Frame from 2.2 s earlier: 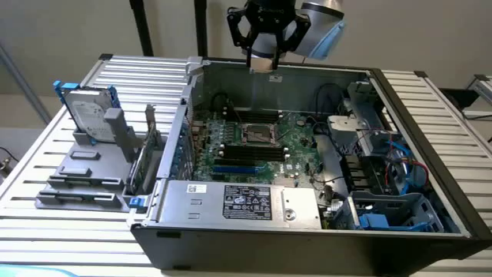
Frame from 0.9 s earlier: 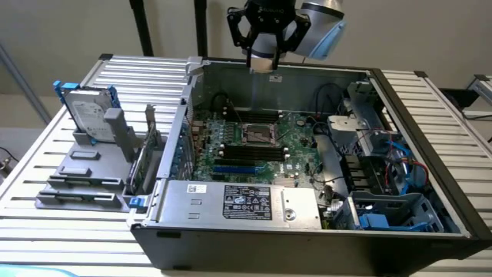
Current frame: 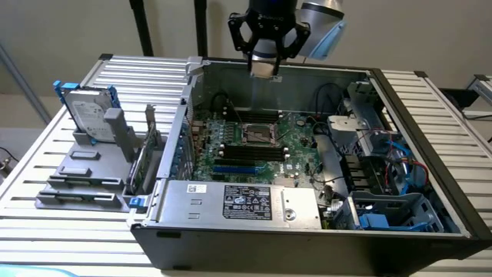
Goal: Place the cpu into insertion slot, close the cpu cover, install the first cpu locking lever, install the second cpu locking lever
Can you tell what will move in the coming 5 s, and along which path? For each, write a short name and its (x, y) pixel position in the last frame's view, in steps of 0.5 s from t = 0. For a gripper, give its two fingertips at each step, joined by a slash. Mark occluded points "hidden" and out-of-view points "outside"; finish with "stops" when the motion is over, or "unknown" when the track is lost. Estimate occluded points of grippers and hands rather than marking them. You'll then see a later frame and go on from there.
silver square CPU: (262, 70) (262, 73) (262, 75) (262, 78) (262, 80) (262, 83) (262, 85) (262, 88) (262, 91) (262, 93) (262, 95)
gripper: (274, 73)/(251, 70) (274, 76)/(252, 72) (274, 79)/(253, 74) (274, 82)/(253, 76) (274, 85)/(254, 78) (274, 88)/(255, 80) (273, 91)/(256, 82) (273, 94)/(257, 84) (273, 96)/(258, 86) (272, 99)/(259, 88) (271, 102)/(260, 90)

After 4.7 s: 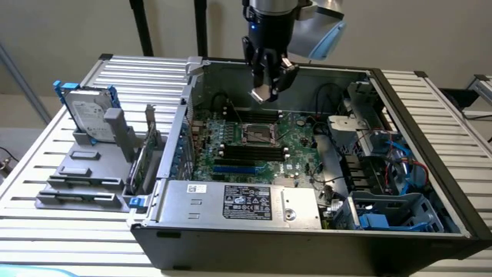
silver square CPU: (262, 94) (262, 96) (262, 98) (262, 100) (262, 102) (262, 105) (261, 107) (262, 108) (263, 110) stops
gripper: (272, 100)/(259, 89) (271, 103)/(260, 91) (270, 105)/(261, 93) (270, 108)/(262, 96) (269, 111)/(263, 98) (267, 113)/(264, 100) (266, 115)/(263, 102) (266, 117)/(264, 104) (268, 119)/(266, 105) stops

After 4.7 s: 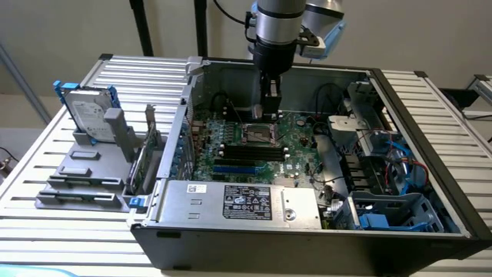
silver square CPU: (263, 112) (262, 114) (262, 116) (261, 118) (260, 121) (260, 123) (260, 125) (259, 126) stops
gripper: (266, 120)/(264, 107) (265, 123)/(264, 110) (264, 125)/(264, 112) (264, 127)/(263, 114) (263, 129)/(262, 116) (262, 132)/(261, 119) (261, 133)/(261, 121) (261, 135)/(260, 122) stops

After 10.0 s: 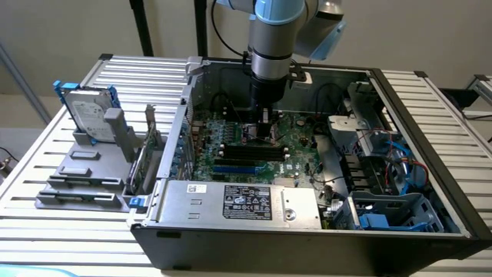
gripper: (260, 142)/(260, 130) (260, 142)/(260, 130) (260, 142)/(260, 130) (260, 143)/(260, 129) (260, 142)/(260, 128) (260, 142)/(260, 128) (260, 142)/(260, 128) (260, 140)/(260, 125) (259, 137)/(258, 124) (254, 132)/(254, 125) (246, 128)/(246, 126)

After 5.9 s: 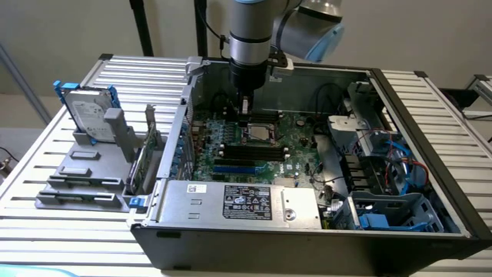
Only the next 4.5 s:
gripper: (243, 127)/(243, 127) (243, 127)/(243, 127) (244, 127)/(244, 127) (253, 128)/(253, 128) (263, 126)/(263, 126) (274, 121)/(274, 121) (284, 119)/(284, 118) (294, 119)/(294, 118) (304, 119)/(304, 118) (305, 121)/(305, 121)

